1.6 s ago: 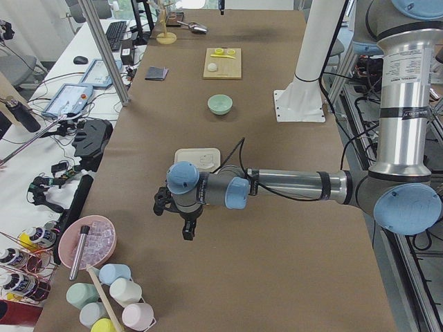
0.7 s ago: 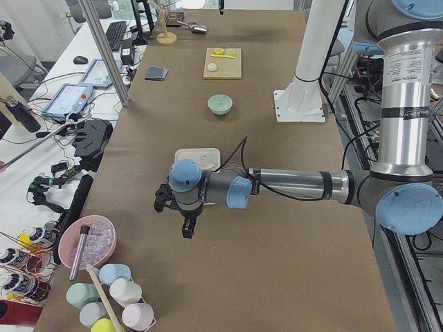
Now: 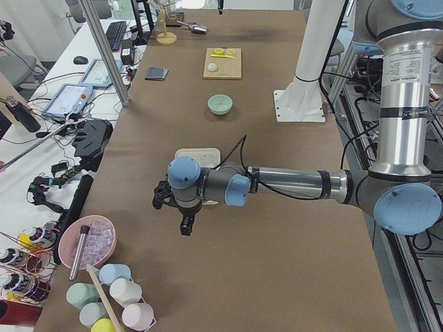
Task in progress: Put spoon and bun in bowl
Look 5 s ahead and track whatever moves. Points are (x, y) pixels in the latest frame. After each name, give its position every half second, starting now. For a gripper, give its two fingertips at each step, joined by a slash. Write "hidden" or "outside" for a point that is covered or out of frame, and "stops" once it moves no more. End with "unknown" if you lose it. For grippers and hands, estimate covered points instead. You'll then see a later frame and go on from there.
white spoon: (195, 167) hidden hidden hidden hidden hidden (195, 167) (197, 146) (200, 119) (205, 105) (210, 104)
left gripper: (186, 235)/(187, 232) (184, 225)/(186, 222) (183, 216)/(185, 212) (182, 206)/(184, 202) (186, 194)/(187, 191) (190, 182)/(191, 179) (194, 170)/(195, 168) (197, 147)/(199, 145) (200, 120)/(202, 119) (206, 106)/(208, 104) (210, 104)/(211, 102)
right gripper: (220, 15)/(221, 13) (219, 17)/(221, 15) (218, 19)/(220, 17) (217, 21)/(219, 19) (217, 27)/(218, 26) (216, 34)/(217, 33) (215, 41)/(216, 40) (215, 46)/(216, 45) (215, 50)/(217, 49) (217, 56)/(218, 55) (217, 63)/(219, 61)

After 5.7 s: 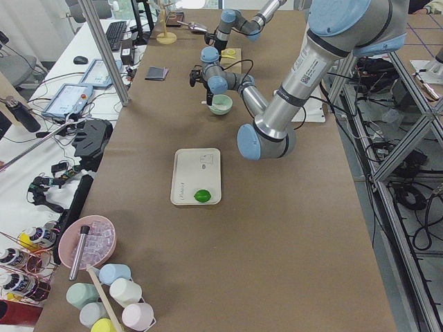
round white bun: hidden hidden (212, 65) (216, 76) (221, 87) (223, 96) (224, 100) (224, 104) stops
left gripper: (208, 106)/(210, 103) (202, 115)/(204, 112) (195, 123)/(197, 121) (185, 139)/(188, 136) (176, 154)/(179, 151) (168, 166)/(171, 163) (163, 175)/(166, 172) (160, 187)/(163, 184) (166, 215)/(169, 212) (172, 237)/(175, 233) (179, 237)/(182, 233)
right gripper: (213, 67)/(215, 64) (212, 67)/(214, 64) (212, 67)/(214, 63) (217, 78)/(219, 74) (222, 88)/(224, 85) (223, 89)/(225, 86) (218, 78)/(220, 76) (214, 63)/(216, 61) (216, 33)/(217, 32) (217, 10)/(219, 9) (220, 10)/(221, 9)

